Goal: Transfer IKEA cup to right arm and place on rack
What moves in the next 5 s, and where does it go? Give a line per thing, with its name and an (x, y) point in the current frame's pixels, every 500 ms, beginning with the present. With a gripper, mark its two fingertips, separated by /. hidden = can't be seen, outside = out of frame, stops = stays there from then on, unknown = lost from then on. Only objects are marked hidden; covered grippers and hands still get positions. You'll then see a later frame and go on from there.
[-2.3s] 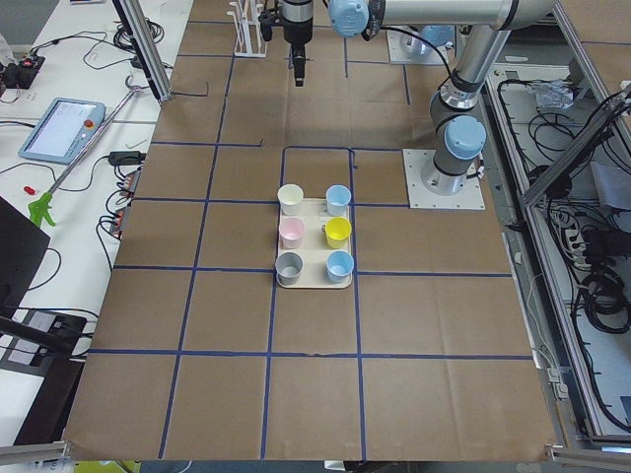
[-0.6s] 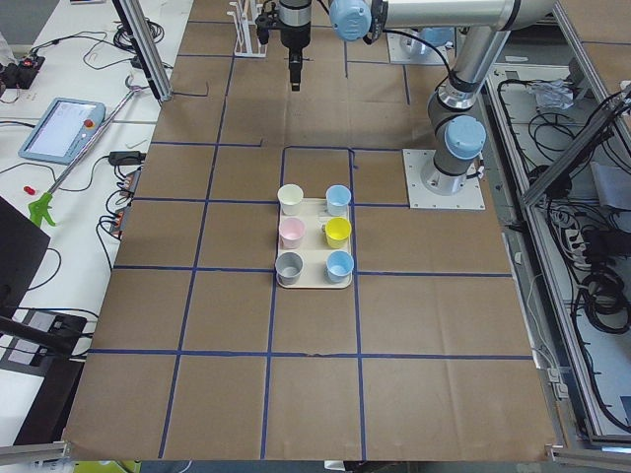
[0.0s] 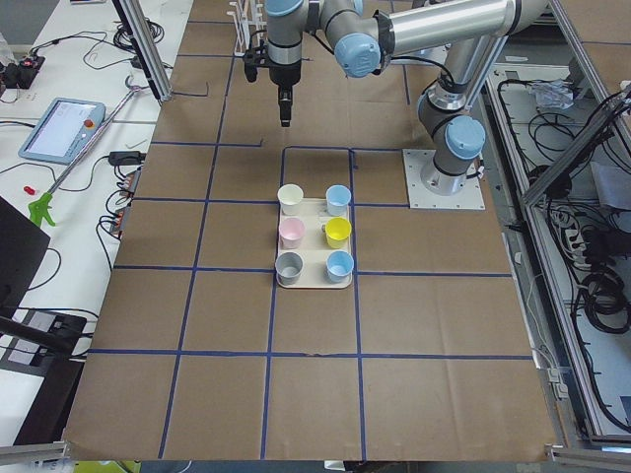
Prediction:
cream cup: (290, 199) (290, 199) (290, 199) (290, 199) (290, 199) (289, 199) (289, 198) (288, 197) (276, 180) (262, 159) (242, 127)
robot's left gripper: (286, 125)/(286, 103) (279, 151)/(280, 128) (288, 178)/(289, 155) (298, 189)/(298, 166) (297, 198)/(297, 176) (297, 199)/(298, 179) (295, 192)/(296, 188) (290, 187)/(290, 187) (279, 170)/(279, 169) (267, 150)/(267, 149) (245, 117)/(245, 116)
robot's right gripper: outside (276, 0)/outside (277, 5)/(283, 8) (282, 2)/(289, 16) outside/(294, 18) (290, 1)/(298, 21) stops

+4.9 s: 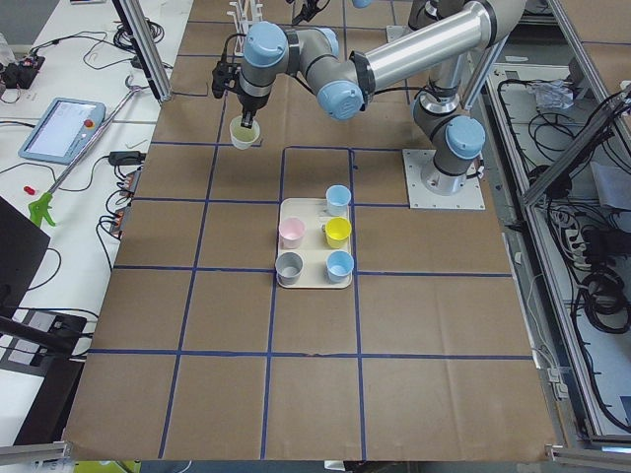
cream cup: (244, 132) (232, 92) (230, 61) (248, 51) (265, 40) (275, 34) stops
robot's left gripper: (247, 122)/(247, 121) (232, 81)/(232, 80) (240, 52)/(241, 51) (263, 46)/(264, 46) (283, 34)/(283, 34) (287, 31)/(288, 30) stops
robot's right gripper: (288, 3)/(294, 23) (288, 2)/(294, 23) (286, 1)/(294, 23) outside/(294, 21) (283, 1)/(294, 24) (283, 2)/(296, 25) (280, 5)/(293, 28) (272, 12)/(286, 36) (268, 18)/(283, 41) (266, 21)/(280, 44) (266, 25)/(278, 44)

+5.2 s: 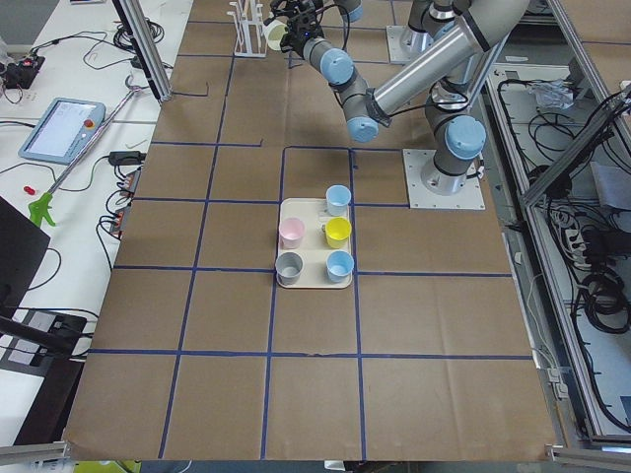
cream cup: (276, 33) (276, 33) (275, 33) (266, 24) hidden hidden hidden hidden hidden (233, 13) (233, 20)
robot's left gripper: (288, 30)/(288, 30) (282, 33)/(287, 30) (275, 39)/(293, 27) (265, 51)/(286, 34) (253, 73)/(271, 52) (239, 107)/(245, 81) (242, 114)/(241, 89) (266, 98)/(261, 75) (287, 108)/(283, 87) (316, 151)/(315, 127) (337, 164)/(338, 139)
robot's right gripper: (267, 26)/(278, 44) (267, 26)/(278, 43) (266, 24)/(277, 41) (259, 19)/(270, 36) outside/(250, 9) outside outside outside (221, 1)/outside (226, 8)/(230, 1) (227, 5)/outside

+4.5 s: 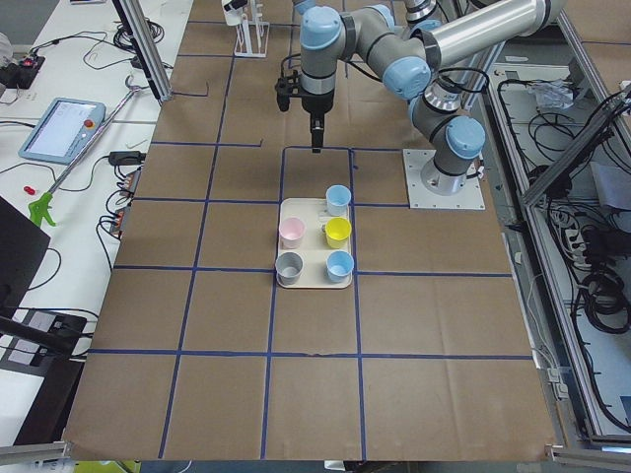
light blue cup: (338, 200) (338, 200) (338, 200) (338, 200) (338, 200) (338, 201) (338, 200) (329, 192) (320, 184) (290, 167) (257, 137)
robot's left gripper: (317, 152)/(317, 128) (337, 164)/(338, 139) (336, 177)/(337, 153) (338, 188)/(338, 165) (337, 197)/(336, 174) (339, 199)/(336, 176) (341, 197)/(340, 188) (339, 194)/(338, 193) (324, 178)/(324, 177) (296, 153)/(296, 152) (256, 130)/(256, 129)
robot's right gripper: (226, 8)/(230, 1) (227, 5)/outside outside outside outside outside outside outside stops

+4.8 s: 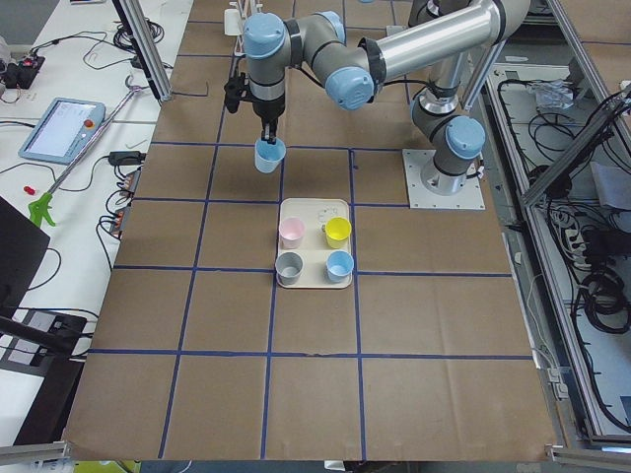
light blue cup: (269, 156) (238, 108) (235, 79) (250, 61) (265, 44) (274, 35) (277, 34) stops
robot's left gripper: (272, 142)/(272, 142) (240, 103)/(240, 102) (242, 57)/(242, 56) (265, 46)/(265, 46) (281, 38)/(282, 38) (290, 33)/(290, 33) stops
robot's right gripper: outside outside outside outside/(293, 6) outside/(296, 12) outside/(298, 22) (283, 5)/(297, 28) (275, 10)/(291, 33) (271, 15)/(286, 37) (269, 18)/(284, 40) (269, 23)/(284, 43)

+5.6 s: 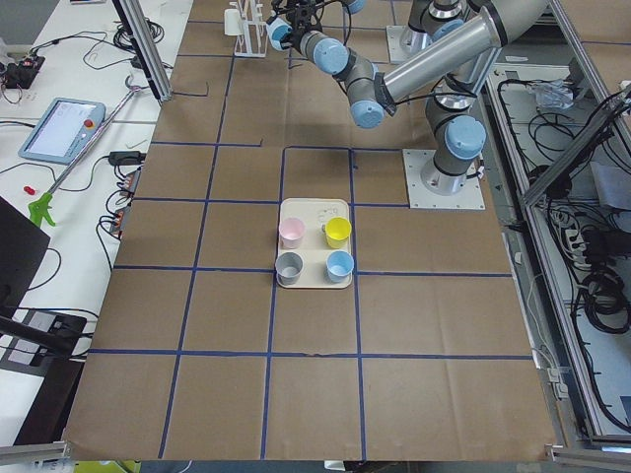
light blue cup: (279, 33) (279, 33) (279, 32) (278, 30) (268, 20) (251, 5) hidden hidden hidden hidden hidden
robot's left gripper: (291, 32)/(292, 32) (290, 32)/(291, 31) (286, 33)/(295, 28) (280, 36)/(303, 24) (267, 52)/(291, 37) (252, 88)/(269, 69) (233, 108)/(241, 85) (245, 99)/(249, 77) (266, 85)/(269, 65) (275, 90)/(277, 70) (281, 89)/(281, 69)
robot's right gripper: (269, 25)/(283, 43) (270, 26)/(282, 42) (270, 25)/(282, 41) (270, 25)/(281, 40) (259, 15)/(271, 31) outside/(251, 5) outside outside outside outside outside

